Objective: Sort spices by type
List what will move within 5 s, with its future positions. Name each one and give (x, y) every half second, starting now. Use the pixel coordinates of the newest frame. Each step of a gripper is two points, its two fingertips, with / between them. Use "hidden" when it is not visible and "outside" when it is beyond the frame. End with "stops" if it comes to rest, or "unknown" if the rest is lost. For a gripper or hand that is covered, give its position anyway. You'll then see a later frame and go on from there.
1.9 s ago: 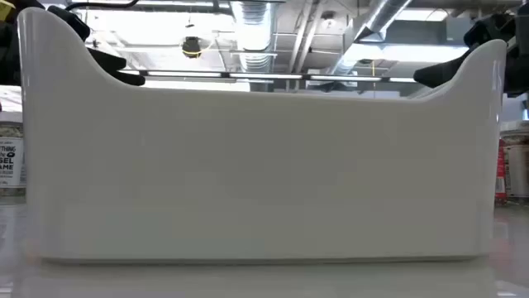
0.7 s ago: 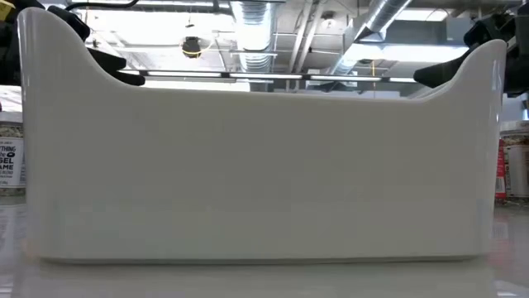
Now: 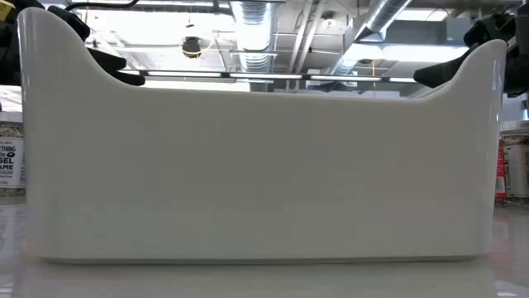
right gripper: (414, 78)/(416, 73) (413, 78)/(415, 73) (411, 62)/(412, 58) (425, 56)/(427, 53) (442, 63)/(447, 62) (437, 97)/(444, 96) (428, 132)/(440, 130) (422, 157)/(439, 154) (418, 173)/(432, 170) (421, 174)/(428, 173) (437, 131)/(441, 129)

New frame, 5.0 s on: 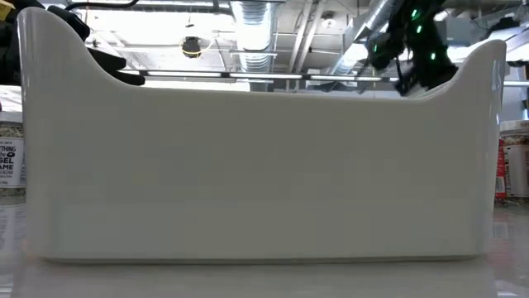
orange taco seasoning packet: hidden (418, 84) (439, 44) (512, 28) hidden hidden hidden hidden hidden hidden hidden
right gripper: (437, 131)/(441, 129) (436, 63)/(441, 60) (464, 24)/(469, 20) outside outside outside outside outside outside outside outside

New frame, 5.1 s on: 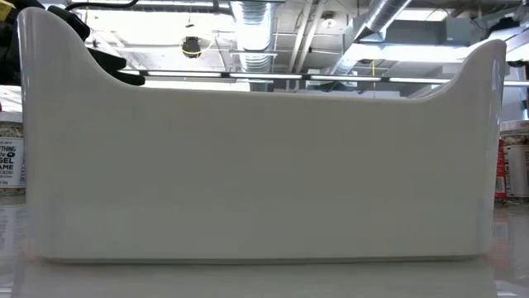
red patterned smoked paprika tin: (491, 171) (491, 171) (491, 171) (491, 171) (491, 171) (491, 171) (491, 171) (494, 171) (502, 171) (508, 171) (513, 171)
right gripper: outside outside outside outside (417, 48)/(436, 53) (426, 86)/(446, 92) (433, 132)/(459, 137) (437, 157)/(469, 163) (442, 161)/(476, 167) (450, 158)/(483, 162) (458, 154)/(490, 157)

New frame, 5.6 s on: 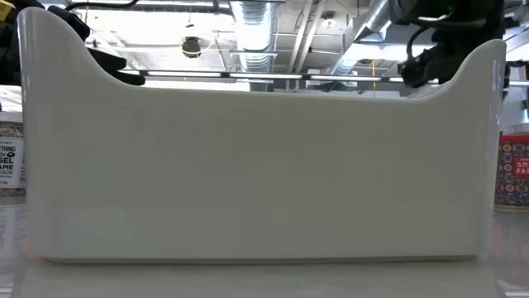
red patterned smoked paprika tin: (518, 171) (518, 171) (518, 171) (518, 171) (518, 171) (489, 151) (414, 100) (326, 62) (291, 93) hidden hidden
right gripper: (468, 149)/(498, 151) (477, 137)/(505, 139) (479, 136)/(505, 137) (480, 138)/(506, 139) (493, 146)/(519, 144) (478, 134)/(499, 132) (413, 87)/(423, 89) (334, 50)/(339, 52) (293, 94)/(299, 97) (292, 154)/(299, 159) (291, 156)/(297, 161)

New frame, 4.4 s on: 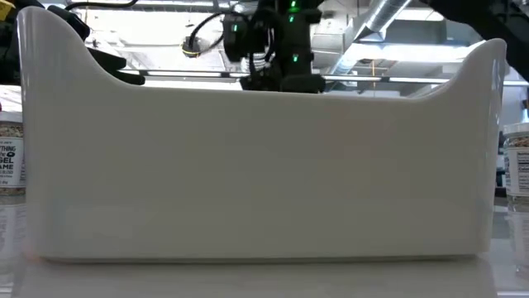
left gripper: (144, 80)/(126, 62) (144, 80)/(126, 62) (144, 80)/(126, 62) (144, 80)/(126, 62) (144, 80)/(126, 62) (144, 80)/(126, 62) (144, 80)/(126, 62) (144, 80)/(126, 62) (144, 80)/(126, 62) (144, 78)/(127, 60) (144, 69)/(134, 48)
right gripper: (293, 154)/(299, 159) (290, 156)/(297, 161) (293, 156)/(300, 161) (293, 155)/(301, 163) (291, 138)/(300, 146) (290, 109)/(298, 117) (338, 96)/(348, 100) (393, 99)/(405, 102) (409, 114)/(423, 119) (422, 126)/(436, 133) (422, 127)/(436, 134)

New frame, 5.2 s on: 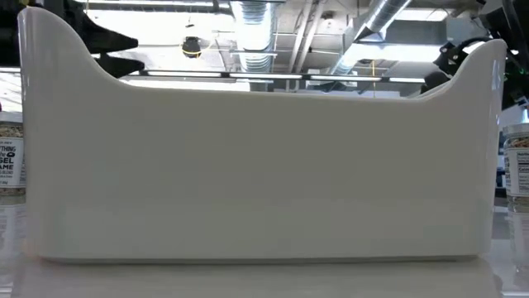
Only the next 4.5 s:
left gripper: (144, 65)/(137, 43) (150, 67)/(155, 48) (159, 70)/(167, 56) (157, 74)/(167, 62) (151, 88)/(162, 81) (137, 124)/(149, 118) (132, 147)/(147, 141) (132, 149)/(146, 143) (132, 151)/(145, 146) (130, 155)/(142, 150)
right gripper: (422, 127)/(436, 134) (430, 139)/(445, 146) (421, 147)/(436, 154) (393, 140)/(406, 147) (389, 145)/(402, 153) stops

